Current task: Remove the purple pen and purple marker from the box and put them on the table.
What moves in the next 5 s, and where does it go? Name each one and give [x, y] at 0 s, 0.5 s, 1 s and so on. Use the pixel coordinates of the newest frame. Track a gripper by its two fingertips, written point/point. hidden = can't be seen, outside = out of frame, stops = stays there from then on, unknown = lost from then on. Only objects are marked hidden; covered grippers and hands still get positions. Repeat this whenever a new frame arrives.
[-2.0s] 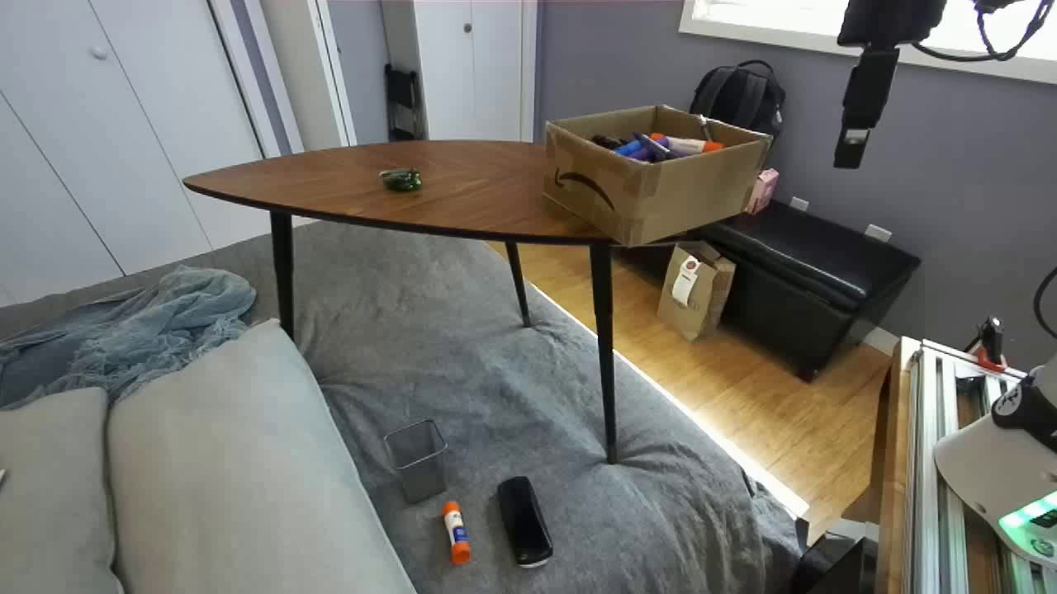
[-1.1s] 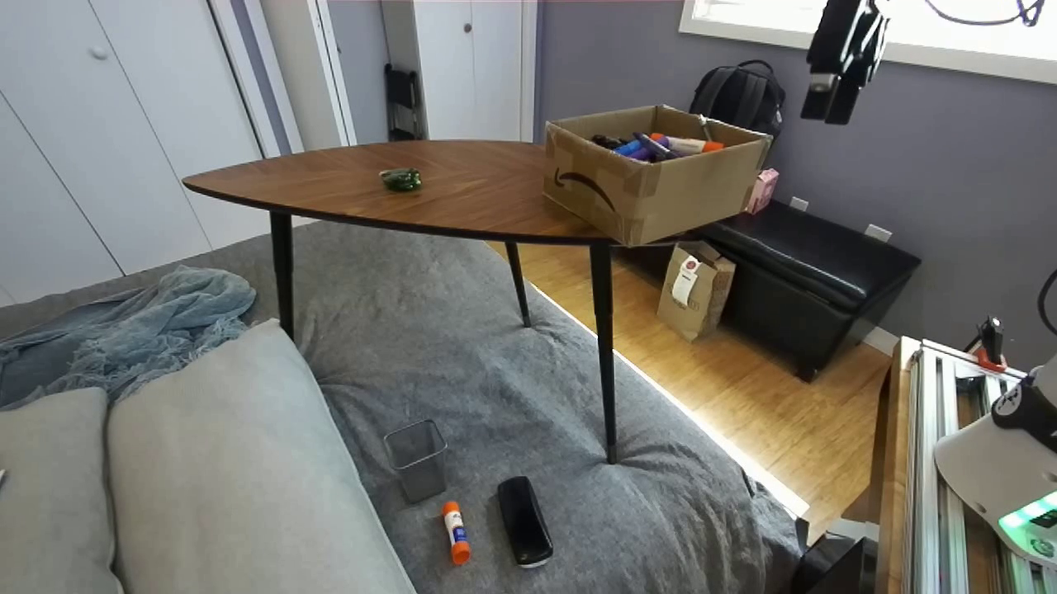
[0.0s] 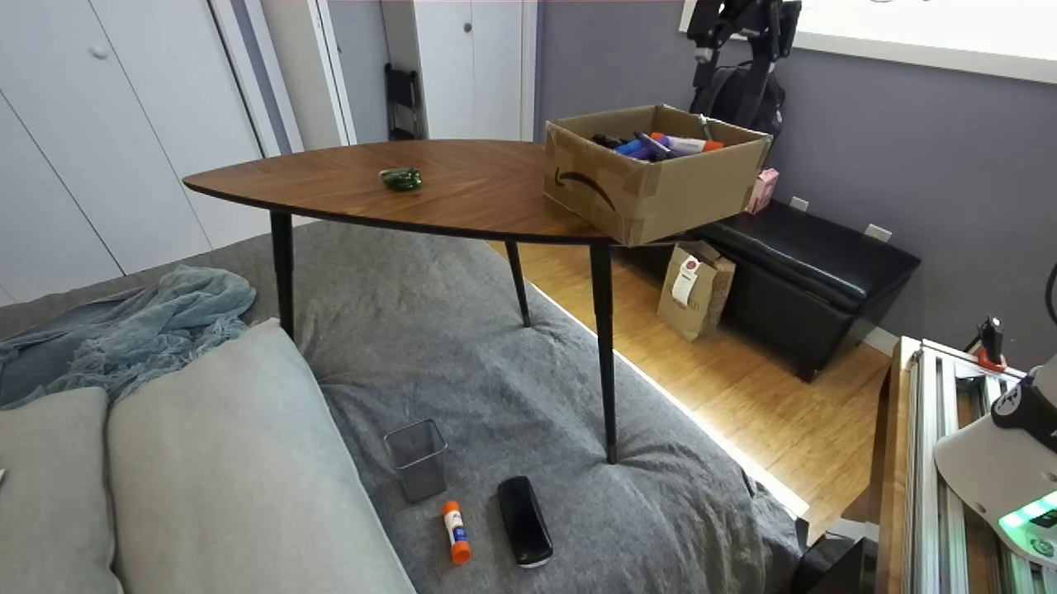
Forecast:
purple pen: [654, 145] [654, 145] [655, 145] [653, 125] [641, 63] [629, 5] [617, 14] [539, 48] [481, 117] [445, 152] [430, 175]
gripper: [749, 96]/[703, 89] [701, 134]/[669, 131] [679, 150]/[657, 148] [667, 155]/[661, 155] [661, 92]/[654, 90] [628, 12]/[621, 6] [625, 18]/[618, 12] [535, 65]/[527, 60] [478, 135]/[471, 132] [447, 163]/[439, 160] [433, 184]/[426, 182]

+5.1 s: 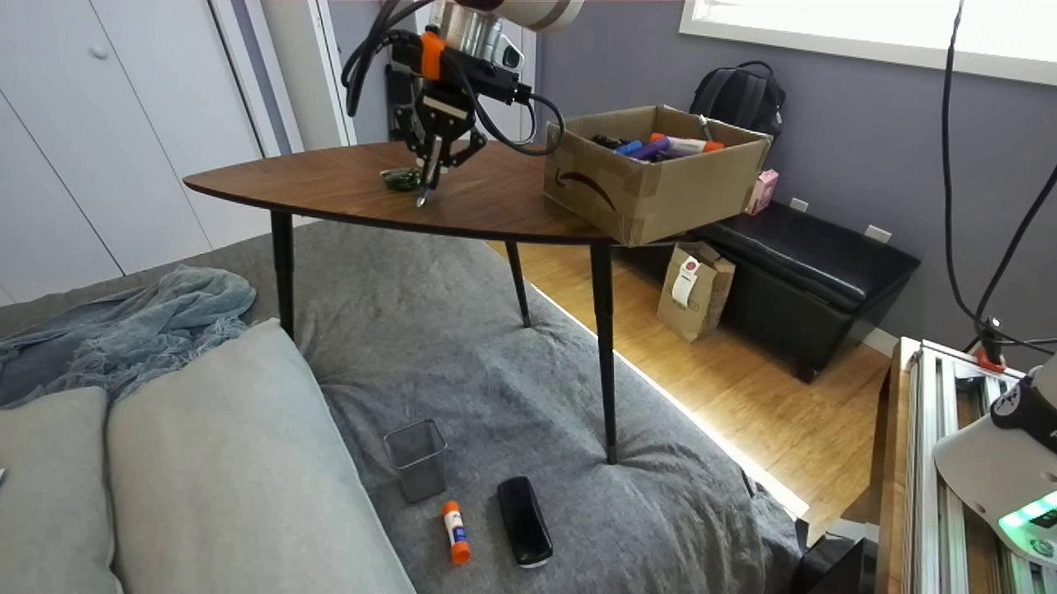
gripper: [432, 187]/[425, 184] [434, 176]/[400, 164] [483, 100]/[417, 79] [607, 46]/[548, 35] [670, 58]/[618, 52] [669, 61]/[617, 55] [682, 92]/[628, 87] [688, 103]/[633, 97] [692, 112]/[633, 105] [705, 129]/[645, 121] [682, 140]/[635, 128]

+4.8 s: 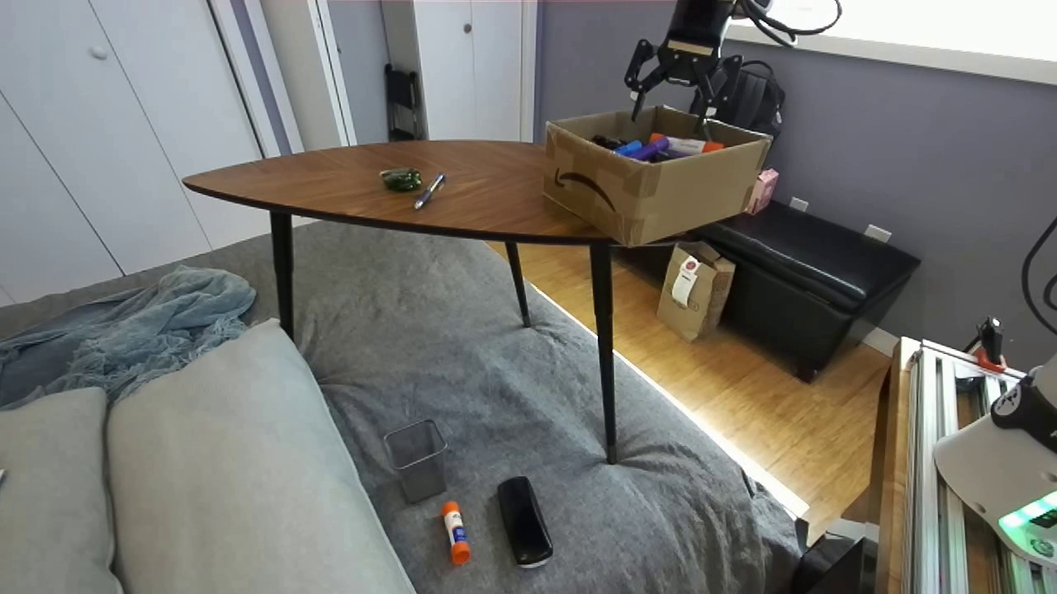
purple marker: [647, 150] [645, 150] [644, 149] [638, 135] [626, 101] [598, 73] [540, 61] [488, 88] [459, 131] [447, 149] [439, 152]
gripper: [694, 135]/[637, 123] [667, 147]/[637, 139] [657, 148]/[643, 144] [656, 133]/[644, 129] [659, 91]/[646, 87] [634, 31]/[622, 23] [577, 21]/[567, 14] [515, 77]/[507, 71] [483, 121]/[476, 117] [476, 144]/[469, 140] [471, 146]/[462, 142]

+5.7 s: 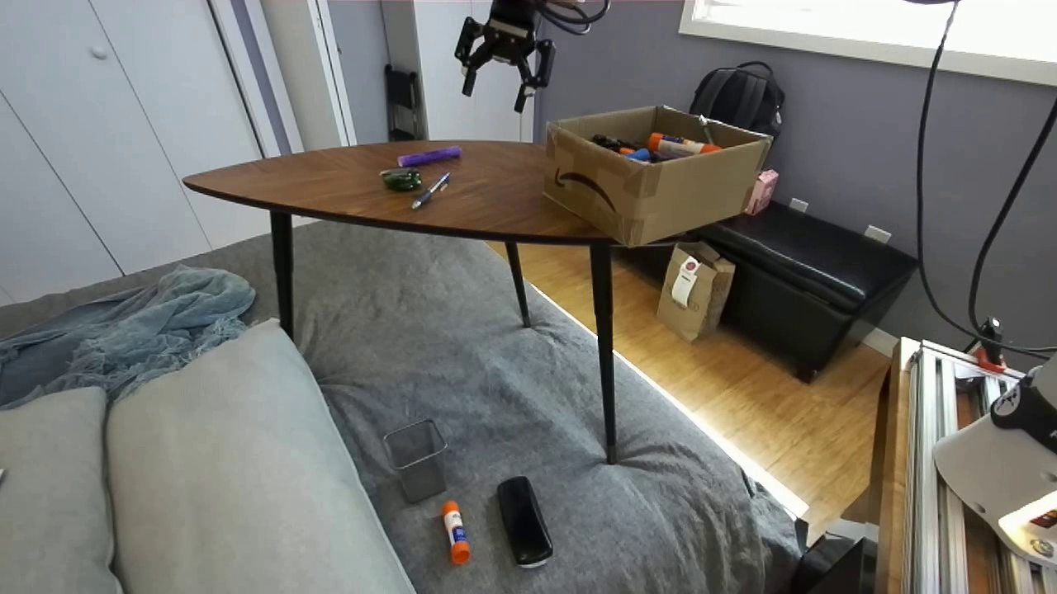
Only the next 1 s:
purple marker: [429, 157] [413, 147] [396, 137]
gripper: [514, 113]/[468, 98] [572, 69]/[514, 64] [619, 54]/[560, 66]

